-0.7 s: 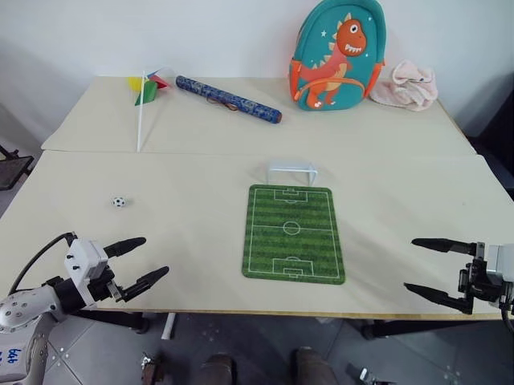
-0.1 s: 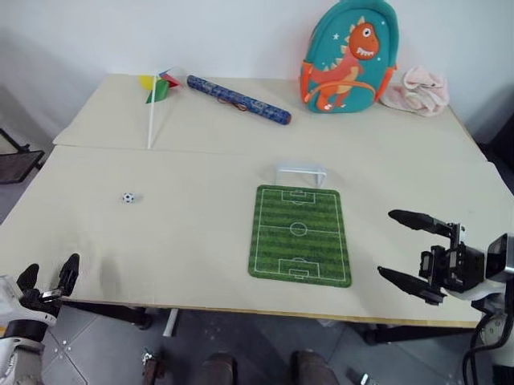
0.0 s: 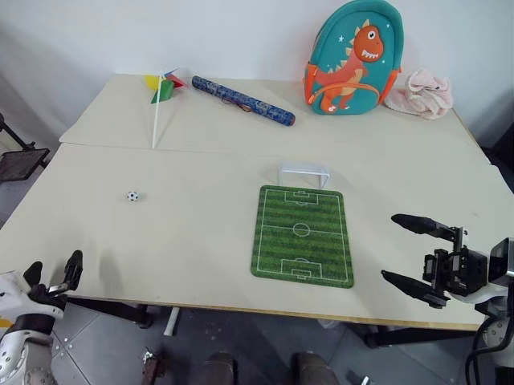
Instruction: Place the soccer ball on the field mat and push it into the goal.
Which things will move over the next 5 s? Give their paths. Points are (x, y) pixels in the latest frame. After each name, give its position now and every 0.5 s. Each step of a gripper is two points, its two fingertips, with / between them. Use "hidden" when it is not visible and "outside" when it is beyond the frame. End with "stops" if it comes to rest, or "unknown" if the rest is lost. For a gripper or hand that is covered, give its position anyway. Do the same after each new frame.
small soccer ball: (133, 197) (124, 199) (121, 201) (183, 218) (258, 239) (308, 261) stops
left gripper: (40, 261)/(80, 250) (89, 214)/(118, 208) (115, 196)/(136, 196) (186, 213)/(197, 220) (268, 234)/(269, 248) (316, 257)/(318, 270) (315, 258)/(317, 276) (317, 235)/(321, 260) (303, 251)/(306, 271) (291, 291)/(291, 297) (310, 278)/(310, 284)
right gripper: (391, 217)/(381, 272) (404, 228)/(393, 277) (408, 237)/(396, 284) (428, 246)/(414, 293) (447, 257)/(430, 305) (435, 276)/(419, 325) (422, 281)/(408, 330) (417, 287)/(405, 336) (416, 287)/(405, 334) (418, 277)/(406, 323) (420, 273)/(407, 318)

